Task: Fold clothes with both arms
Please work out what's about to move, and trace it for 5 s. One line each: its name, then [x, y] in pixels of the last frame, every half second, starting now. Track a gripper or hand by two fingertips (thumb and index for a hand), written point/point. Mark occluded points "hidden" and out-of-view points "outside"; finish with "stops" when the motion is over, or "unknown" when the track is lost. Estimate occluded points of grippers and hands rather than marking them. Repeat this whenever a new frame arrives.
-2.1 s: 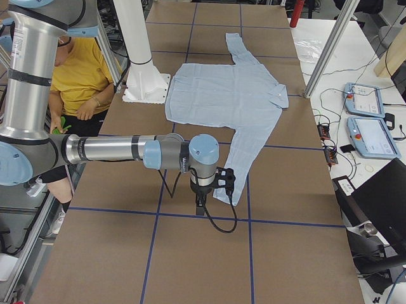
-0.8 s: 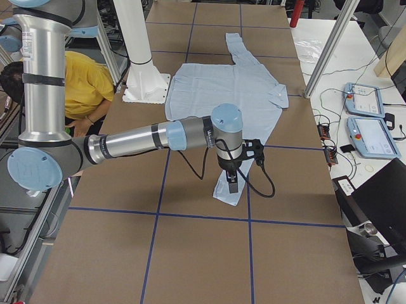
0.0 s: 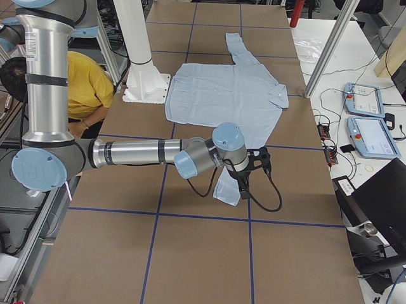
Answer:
stick with green handle: [63, 162] hidden hidden hidden hidden hidden hidden hidden [69, 146] [63, 150] [57, 155]
hand on the left: outside outside outside outside outside outside outside outside [76, 125]/[71, 129] [80, 118]/[80, 122] [85, 111]/[88, 115]
hand on the right: [69, 130]/[71, 137] outside outside outside outside outside outside outside [47, 112]/[50, 119] [38, 115]/[39, 121] [29, 118]/[28, 122]
robot's right gripper: [243, 174]/[247, 195] [242, 181]/[242, 200] [238, 189]/[238, 205] [236, 192]/[236, 206] [235, 195]/[235, 205] [235, 197]/[235, 206] [236, 199]/[236, 199] [251, 162]/[251, 162] [255, 101]/[255, 101] [257, 80]/[257, 80] [251, 72]/[251, 72]

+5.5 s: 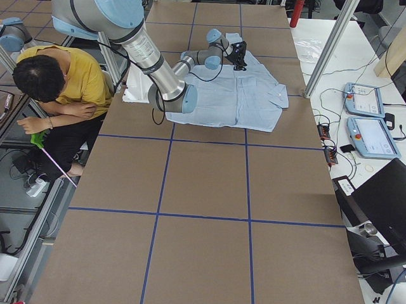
hand on the left: [89, 105]/[96, 108] [87, 107]/[94, 110] [85, 108]/[92, 112] [83, 110]/[90, 114] outside outside outside outside outside outside outside
robot's left gripper: outside outside outside/[236, 2] [237, 17]/[234, 20] [231, 29]/[230, 32] [229, 33]/[228, 35] [228, 34]/[227, 36] [228, 35]/[227, 37] [227, 36]/[227, 36] [228, 33]/[228, 33] [237, 29]/[237, 29]
robot's right gripper: [246, 67]/[245, 70] [251, 63]/[248, 74] [266, 77]/[264, 89] [262, 110]/[265, 126] [256, 129]/[261, 148] [255, 132]/[259, 151] stops

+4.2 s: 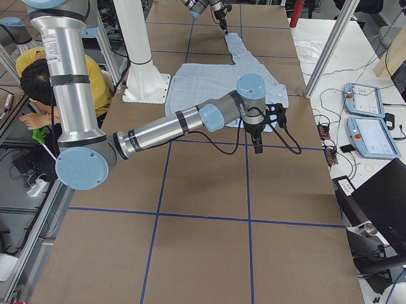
robot's left gripper: [227, 35]/[227, 36] [231, 30]/[231, 30] [243, 32]/[243, 32] [245, 57]/[245, 57] [237, 78]/[237, 78] [229, 91]/[229, 92] [226, 86]/[224, 89] [217, 64]/[213, 68] [208, 54]/[205, 59] [194, 59]/[192, 64] [190, 61]/[189, 67]
robot's right gripper: [254, 133]/[258, 152] [254, 133]/[257, 152] [254, 133]/[258, 152] [254, 133]/[258, 152] [254, 133]/[257, 152] [254, 134]/[257, 153] [253, 127]/[255, 146] [227, 115]/[225, 133] [202, 108]/[198, 123] [190, 109]/[185, 123] [189, 109]/[184, 123]

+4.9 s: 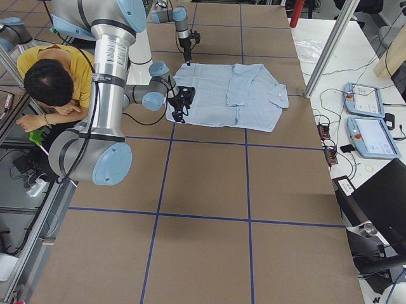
robot's right gripper: [189, 109]/[184, 123] [189, 109]/[184, 123] [189, 109]/[184, 123] [188, 110]/[184, 123] [188, 110]/[184, 123] [187, 109]/[183, 123] [182, 108]/[176, 121] [176, 114]/[173, 122] [176, 114]/[173, 120] [175, 115]/[173, 121] [174, 117]/[172, 123]

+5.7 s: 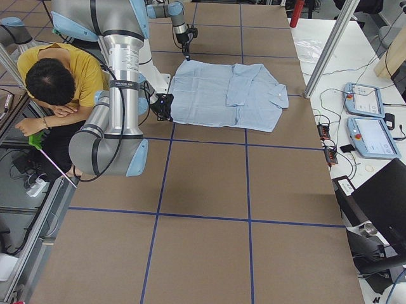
light blue long-sleeved shirt: [226, 96] [220, 93] [214, 89] [215, 90] [222, 94] [227, 94] [229, 95] stops
stick with green handle: [51, 160] [48, 165] [46, 170] [47, 174] [50, 174] [51, 172] [54, 171] [57, 168] [61, 164] [64, 160] [65, 158]
hand on the left: [70, 106]/[76, 110] [71, 108]/[74, 113] [71, 110]/[73, 116] [68, 114]/[69, 120] [63, 110]/[66, 115] [65, 87]/[68, 91] [64, 80]/[69, 84] [61, 92]/[63, 96] [56, 129]/[49, 134] [64, 132]/[58, 137] [66, 130]/[58, 136]
hand on the right: [18, 122]/[15, 127] [13, 130]/[10, 135] [8, 137]/[5, 142] [7, 142]/[5, 146] [12, 143]/[10, 147] [16, 141]/[15, 146] [21, 140]/[22, 145] [27, 138]/[29, 143] [36, 133]/[38, 138] [42, 128]/[45, 134] [45, 126]/[48, 131]
robot's left gripper: [189, 62]/[189, 62] [187, 56]/[187, 56] [177, 33]/[177, 33] [185, 36]/[185, 36] [211, 40]/[211, 40] [229, 43]/[229, 43] [241, 57]/[241, 57] [245, 60]/[245, 60] [245, 62]/[245, 62] [245, 62]/[245, 62] [239, 56]/[237, 61]
robot's right gripper: [172, 121]/[172, 121] [170, 111]/[170, 111] [160, 89]/[160, 90] [170, 88]/[170, 88] [201, 83]/[201, 83] [228, 88]/[228, 88] [246, 106]/[246, 106] [250, 121]/[250, 121] [249, 120]/[249, 121] [249, 118]/[247, 121] [250, 111]/[246, 122]

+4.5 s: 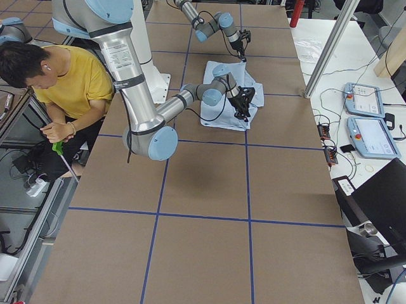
light blue long-sleeved shirt: [230, 96] [230, 96] [230, 96] [230, 96] [230, 96] [230, 96] [235, 92] [242, 86] [250, 80] [252, 78] [252, 78]
stick with green handle: [64, 160] [65, 158] [66, 156] [66, 155] [65, 153] [66, 151] [66, 149] [66, 147] [67, 145] [67, 143] [70, 137]
hand on the left: [64, 132]/[58, 137] [65, 130]/[58, 136] [67, 128]/[58, 134] [68, 128]/[59, 134] [68, 127]/[61, 134] [67, 122]/[60, 129] [66, 117]/[60, 125] [65, 113]/[61, 121] [65, 109]/[62, 117] [65, 105]/[64, 114] [68, 98]/[67, 107]
hand on the right: [42, 129]/[44, 134] [45, 126]/[48, 131] [49, 123]/[51, 129] [61, 126]/[63, 132] [75, 131]/[76, 138] [75, 136]/[77, 142] [76, 138]/[77, 143] [76, 138]/[77, 144] [77, 139]/[78, 144] [79, 141]/[79, 146] [74, 142]/[77, 149]
robot's left gripper: [245, 62]/[245, 63] [239, 56]/[237, 61] [221, 56]/[219, 62] [208, 63]/[207, 68] [206, 67]/[206, 69] [213, 64]/[213, 64] [235, 52]/[235, 52] [262, 54]/[262, 54] [277, 52]/[277, 53] [271, 50]/[270, 55] [266, 52]/[264, 59]
robot's right gripper: [249, 118]/[247, 121] [250, 111]/[246, 122] [251, 108]/[247, 120] [251, 108]/[247, 120] [251, 108]/[247, 120] [250, 108]/[246, 120] [248, 106]/[244, 118] [245, 102]/[241, 114] [243, 95]/[239, 108] [247, 87]/[241, 99] [250, 87]/[243, 96]

